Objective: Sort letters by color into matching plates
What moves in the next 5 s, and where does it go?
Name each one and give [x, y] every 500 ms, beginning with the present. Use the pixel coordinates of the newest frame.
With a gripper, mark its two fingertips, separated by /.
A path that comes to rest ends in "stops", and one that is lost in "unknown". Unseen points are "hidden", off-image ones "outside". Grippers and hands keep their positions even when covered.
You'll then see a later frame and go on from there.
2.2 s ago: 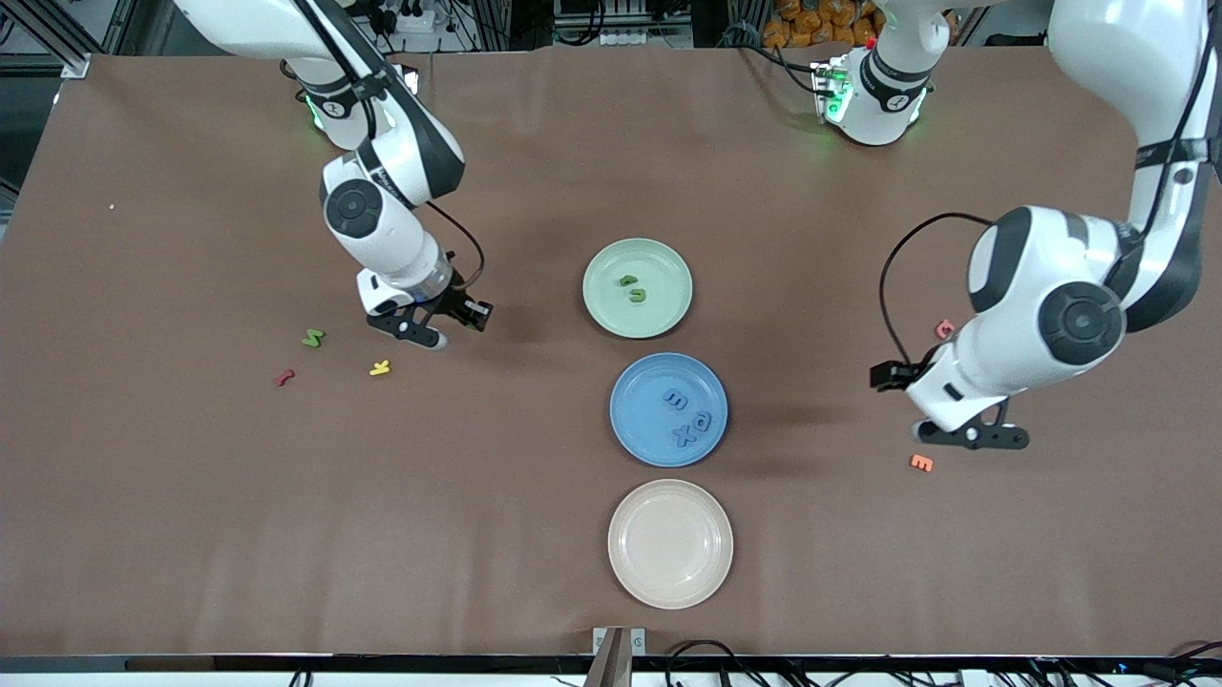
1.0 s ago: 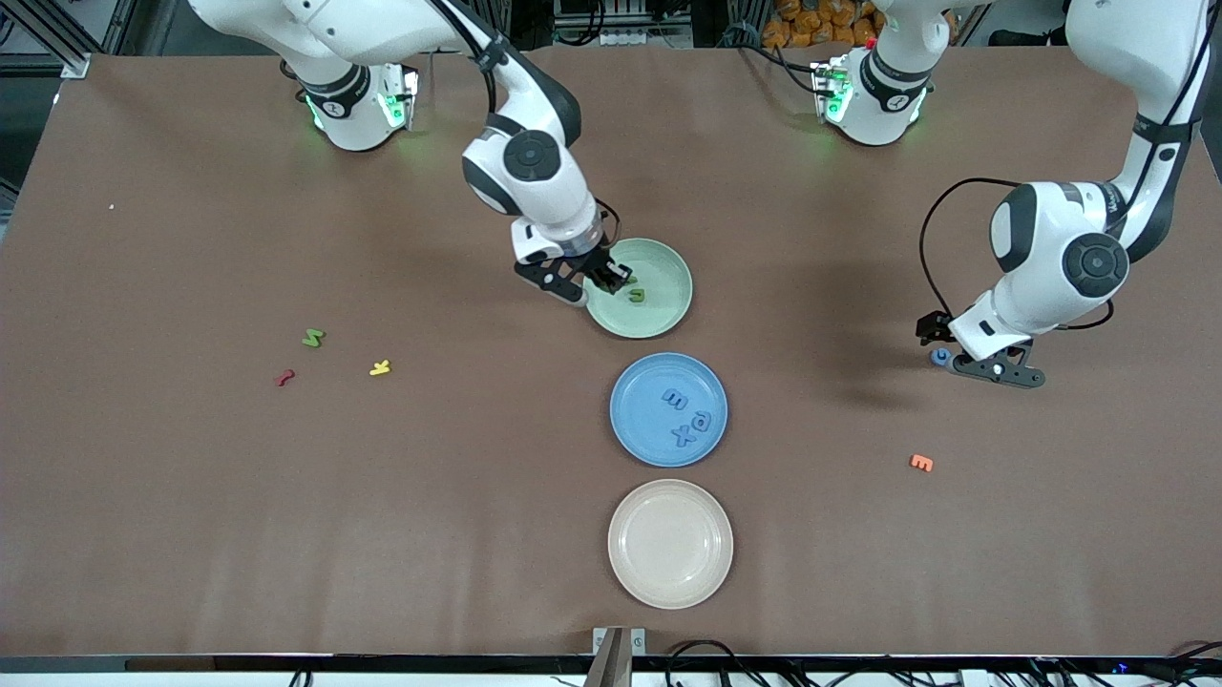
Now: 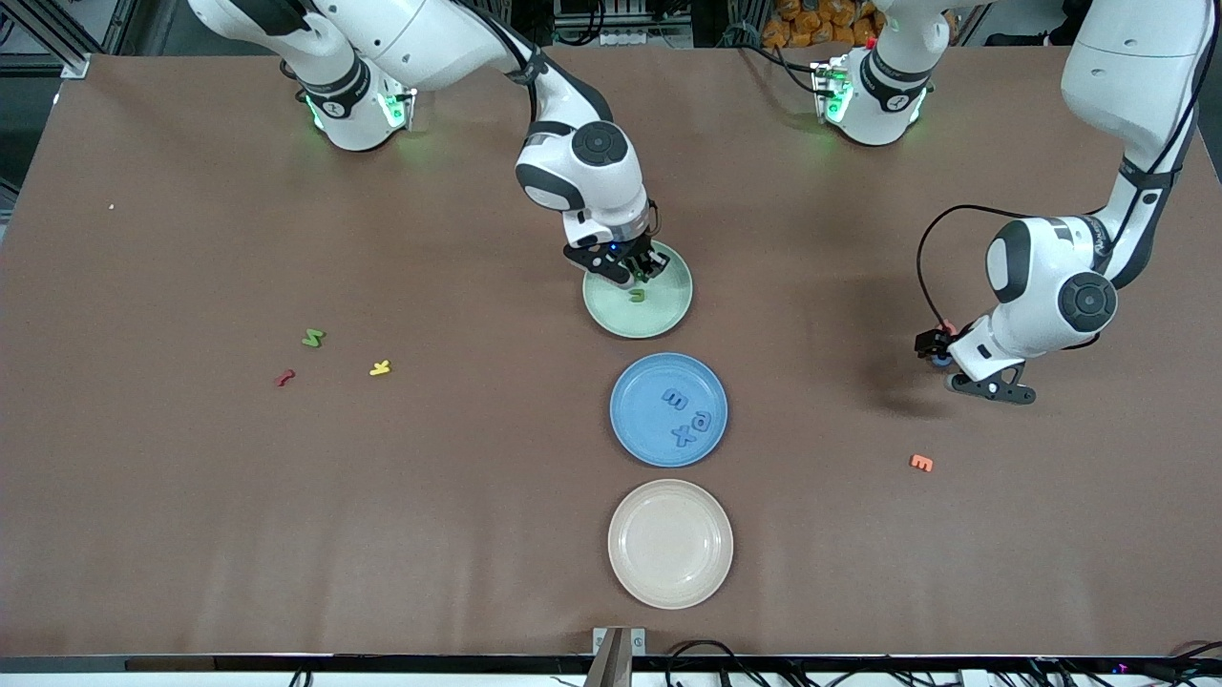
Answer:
round blue letter: [939, 357] [939, 357] [939, 357] [939, 357] [940, 358] [941, 368] [926, 384] [890, 397] [810, 406] [759, 400] [711, 393]
robot's left gripper: [922, 354]/[971, 364] [919, 359]/[968, 368] [917, 355]/[966, 364] [933, 358]/[957, 362] [937, 360]/[955, 362] [934, 370]/[953, 372] [915, 383]/[935, 383] [876, 396]/[897, 395] [798, 407]/[817, 405] [729, 400]/[748, 397] [690, 399]/[711, 395]
robot's right gripper: [634, 272]/[646, 278] [626, 267]/[654, 280] [614, 270]/[654, 291] [584, 281]/[627, 304] [511, 284]/[559, 303] [407, 294]/[455, 314] [337, 310]/[384, 325] [305, 321]/[350, 333] [278, 324]/[324, 332] [282, 326]/[324, 333] [289, 330]/[325, 337]

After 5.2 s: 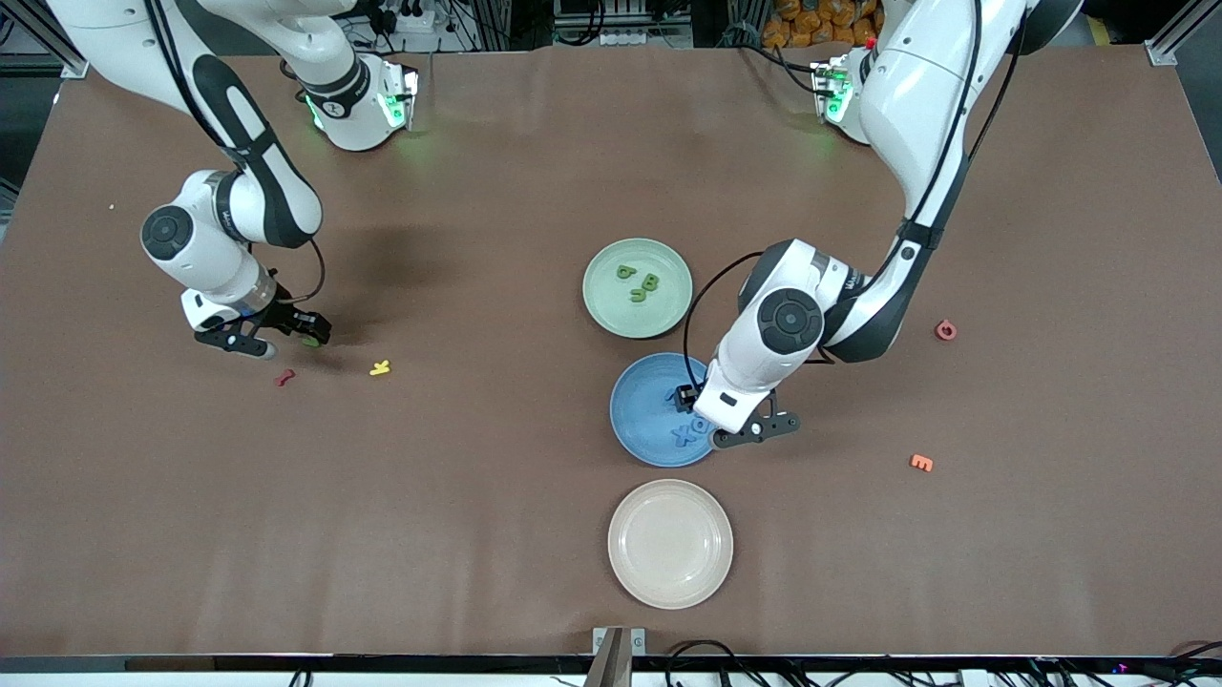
robot's left gripper: [688, 406]/[725, 398] [710, 418]/[763, 408] [804, 415]/[865, 409] [886, 391]/[953, 386] [965, 361]/[1039, 353] [1055, 323]/[1136, 314] [1057, 266]/[1140, 262] [1052, 258]/[1136, 264] [1045, 261]/[1127, 269] [1042, 265]/[1123, 272] [1029, 269]/[1108, 278]
robot's right gripper: [291, 331]/[325, 338] [295, 334]/[326, 342] [297, 335]/[327, 343] [300, 335]/[326, 343] [308, 338]/[323, 342] [313, 338]/[328, 342] [351, 340]/[365, 346] [432, 336]/[445, 344] [491, 327]/[503, 338] [532, 318]/[543, 329] [565, 313]/[576, 325]

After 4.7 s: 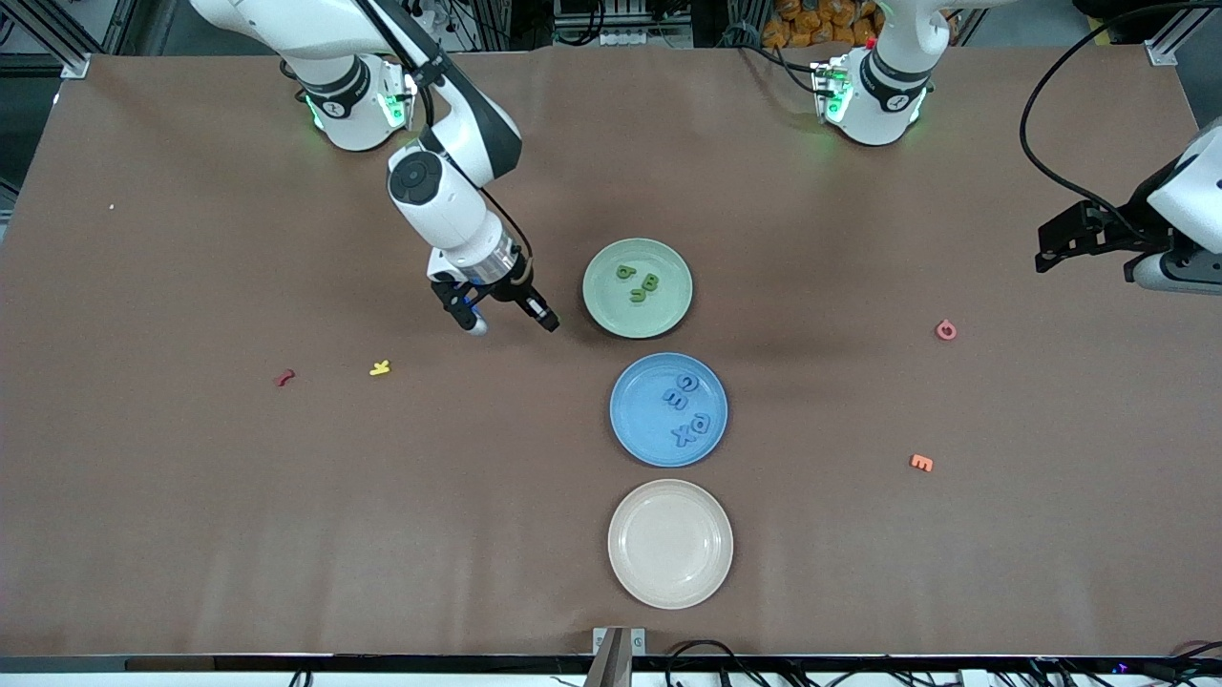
robot's right gripper: [542, 315]/[553, 327] [574, 313]/[585, 324] [595, 307]/[607, 317] [619, 303]/[631, 313] [633, 291]/[646, 300] [637, 283]/[651, 291] [627, 275]/[660, 292] [607, 271]/[647, 293] [559, 259]/[604, 284] [519, 261]/[568, 284] [462, 247]/[516, 268]

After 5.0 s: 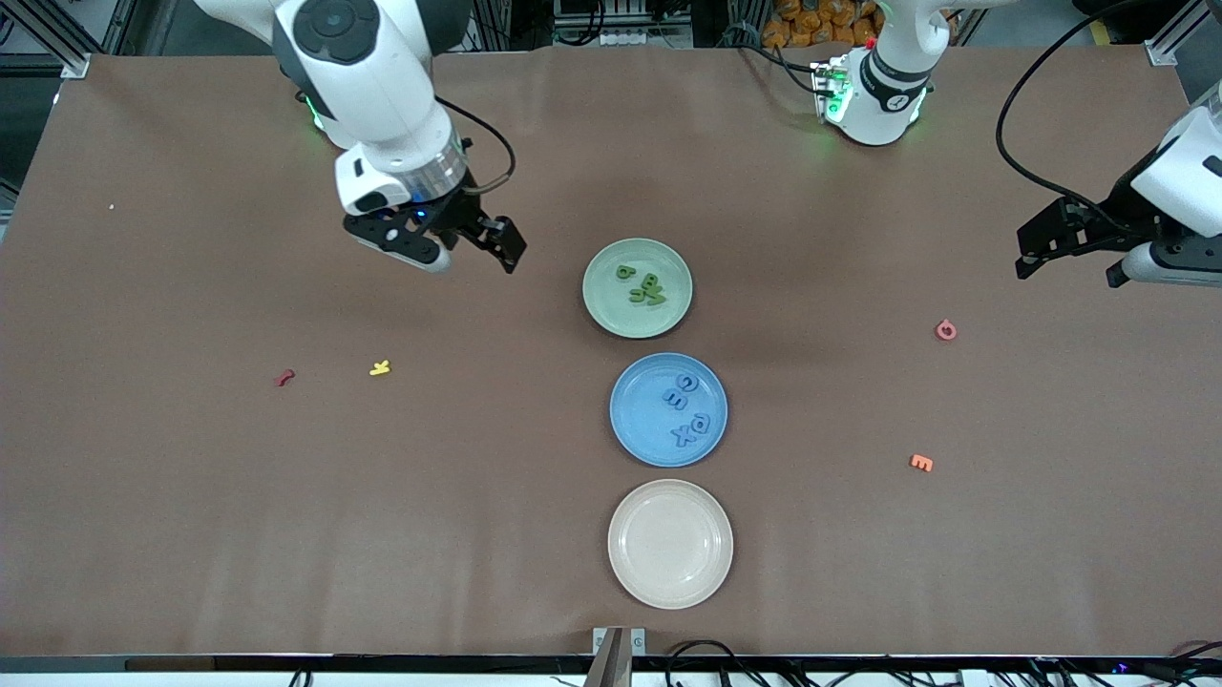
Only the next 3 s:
robot's right gripper: [454, 246]/[509, 267] [389, 258]/[447, 278] [285, 272]/[347, 288] [201, 294]/[268, 300] [140, 300]/[212, 291] [108, 300]/[183, 290] [99, 298]/[174, 288]

